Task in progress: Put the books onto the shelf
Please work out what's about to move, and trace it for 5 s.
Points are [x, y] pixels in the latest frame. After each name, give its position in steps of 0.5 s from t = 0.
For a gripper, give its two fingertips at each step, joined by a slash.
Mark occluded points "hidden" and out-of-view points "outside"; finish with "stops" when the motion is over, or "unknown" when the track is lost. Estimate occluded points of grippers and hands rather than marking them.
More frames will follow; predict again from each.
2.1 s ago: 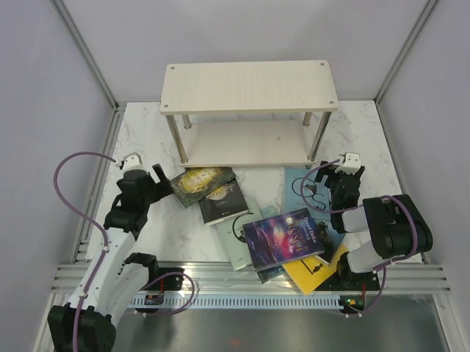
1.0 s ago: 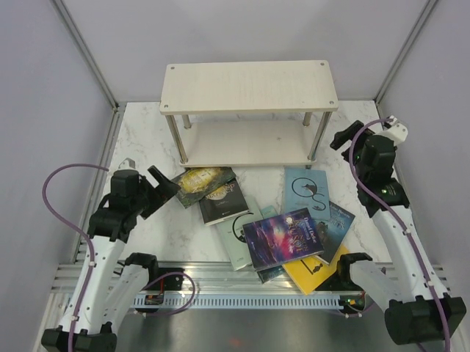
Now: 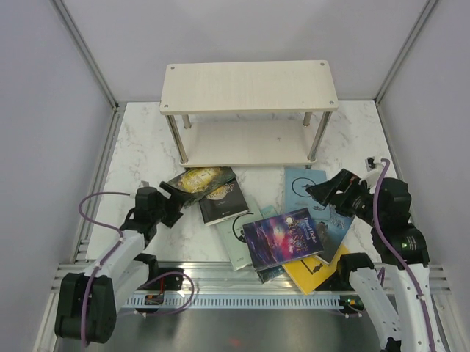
dark green and gold book: [201, 182] [198, 181] [193, 179] [187, 160] [193, 124] [188, 104] [183, 85] [182, 73] [190, 76] [194, 78] [195, 80]
robot's left gripper: [181, 212]/[191, 194] [189, 185]/[189, 184] [179, 192]/[180, 190] [167, 168]/[167, 167] [167, 123]/[167, 120] [143, 72]/[142, 69] [169, 74]/[169, 72] [166, 84]/[165, 74] [191, 93]/[198, 65] [193, 104]/[214, 84] [185, 116]/[210, 101]
robot's right gripper: [308, 188]/[325, 196] [308, 197]/[325, 205] [308, 198]/[325, 206] [307, 200]/[325, 208] [307, 201]/[325, 209] [306, 204]/[324, 211] [305, 204]/[323, 211] [304, 201]/[323, 209] [304, 202]/[324, 209] [303, 206]/[323, 213] [303, 206]/[322, 214]

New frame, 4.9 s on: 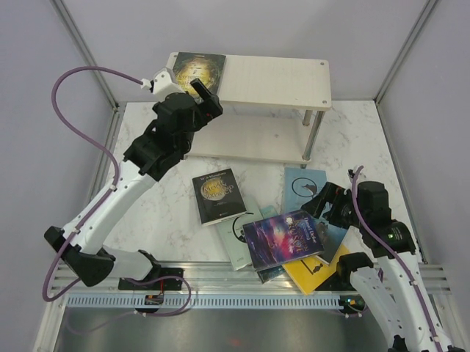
black book with gold moon: [219, 197] [219, 197] [219, 197] [219, 197] [219, 193] [218, 177] [217, 161] [215, 144] [208, 134] [205, 136] [205, 136]
robot's left gripper: [190, 111]/[216, 96] [193, 184]/[215, 173] [197, 219]/[211, 204] [203, 221]/[214, 207] [209, 208]/[210, 205] [208, 191]/[208, 189] [204, 170]/[205, 169] [205, 147]/[206, 145] [181, 154]/[187, 136] [186, 176]/[195, 158] [199, 172]/[201, 154]
robot's right gripper: [303, 206]/[322, 214] [291, 195]/[308, 201] [277, 184]/[291, 194] [272, 183]/[287, 195] [274, 192]/[287, 203] [266, 177]/[278, 187] [262, 179]/[275, 190] [259, 181]/[272, 192] [259, 184]/[273, 194] [255, 180]/[269, 191] [255, 181]/[269, 191]

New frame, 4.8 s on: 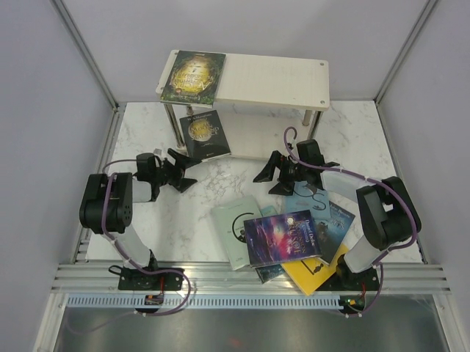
black book with gold moon: [205, 136] [205, 136] [206, 134] [210, 133] [214, 133] [209, 131] stops
pale green book with G: [243, 232] [243, 232] [243, 232] [243, 232] [243, 232] [243, 232] [243, 232] [243, 232] [243, 232] [245, 225] [228, 202]
purple galaxy book: [283, 239] [283, 239] [283, 239] [283, 239] [283, 239] [283, 239] [283, 239] [283, 239] [282, 240] [286, 246] [293, 248]
robot's left gripper: [197, 179]/[201, 161] [204, 162]/[204, 152] [207, 156]/[208, 151] [214, 152]/[214, 149] [213, 156]/[213, 154] [199, 158]/[201, 144] [179, 154]/[184, 137] [194, 203]/[204, 186] [216, 236]/[229, 222] [234, 222]/[237, 217] [215, 199]/[217, 196]
robot's right gripper: [255, 181]/[269, 191] [255, 181]/[269, 191] [255, 182]/[269, 193] [256, 184]/[270, 195] [256, 184]/[270, 195] [256, 185]/[270, 196] [253, 174]/[267, 185] [258, 183]/[274, 192] [255, 203]/[270, 210] [248, 212]/[262, 218] [247, 208]/[261, 214]

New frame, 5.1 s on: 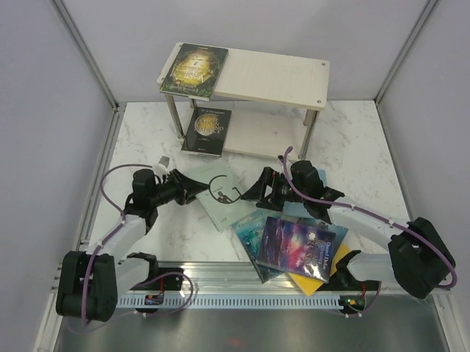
pale green book with G: [220, 194] [220, 178] [221, 179] [222, 180] [222, 181] [220, 175] [212, 147] [206, 125] stops
robot's left gripper: [208, 189]/[209, 186] [209, 171]/[209, 167] [211, 167]/[211, 166] [212, 175]/[212, 173] [212, 170]/[212, 168] [185, 169]/[195, 154] [164, 190]/[181, 175] [162, 194]/[181, 179] [162, 193]/[180, 179] [163, 194]/[182, 179] [222, 217]/[237, 214]
robot's right gripper: [242, 197]/[256, 205] [240, 188]/[251, 197] [242, 186]/[257, 190] [243, 190]/[256, 195] [239, 199]/[240, 200] [237, 194]/[238, 196] [221, 156]/[221, 158] [213, 133]/[214, 135] [211, 129]/[221, 142] [237, 137]/[248, 151] [261, 163]/[277, 170]

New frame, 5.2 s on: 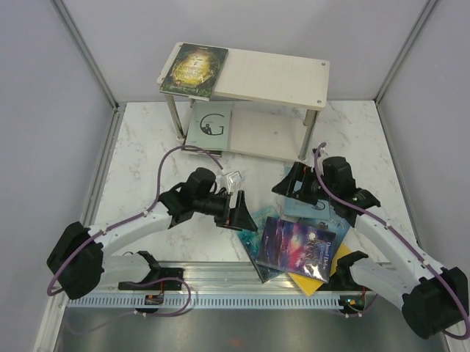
purple galaxy book: [296, 249] [296, 249] [295, 248] [284, 238] [249, 193] [224, 154] [208, 133] [201, 123] [202, 129] [201, 135] [201, 138]
robot's left gripper: [243, 228]/[257, 228] [260, 232]/[274, 229] [276, 235]/[276, 235] [258, 228]/[259, 226] [220, 188]/[221, 186] [206, 155]/[207, 153] [190, 137]/[189, 134] [191, 131]/[190, 128] [192, 144]/[187, 124] [182, 144]/[192, 123] [175, 143]/[189, 124]
robot's right gripper: [273, 189]/[291, 195] [284, 207]/[301, 214] [287, 212]/[305, 219] [286, 204]/[305, 211] [282, 173]/[297, 183] [282, 179]/[295, 190] [277, 181]/[291, 192] [274, 183]/[289, 193] [275, 187]/[289, 197] [275, 191]/[289, 201] [269, 183]/[284, 193]

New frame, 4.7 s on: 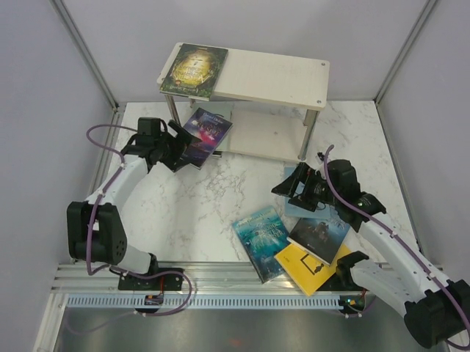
purple galaxy book: [201, 138] [201, 138] [201, 138] [201, 137] [205, 131] [207, 126] [209, 122] stops
teal ocean book: [267, 243] [267, 243] [267, 243] [267, 243] [267, 243] [267, 243] [267, 243] [267, 243] [268, 244] [261, 247] [235, 222]
light blue book with S: [307, 194] [307, 194] [307, 194] [307, 194] [307, 194] [307, 194] [307, 194] [307, 194] [315, 192] stops
robot's left gripper: [188, 161]/[200, 140] [177, 133]/[183, 126] [183, 171]/[187, 168] [190, 175]/[190, 175] [201, 165]/[201, 165] [212, 154]/[212, 154] [206, 171]/[208, 169] [219, 235]/[236, 226] [245, 249]/[261, 240] [250, 245]/[253, 242] [223, 221]/[226, 218]
robot's right gripper: [273, 190]/[288, 200] [268, 182]/[283, 192] [266, 180]/[281, 190] [268, 178]/[284, 189] [270, 179]/[285, 189] [270, 178]/[286, 189] [269, 185]/[285, 194] [263, 210]/[280, 215] [263, 226]/[283, 228] [254, 229]/[271, 233] [252, 227]/[271, 231]

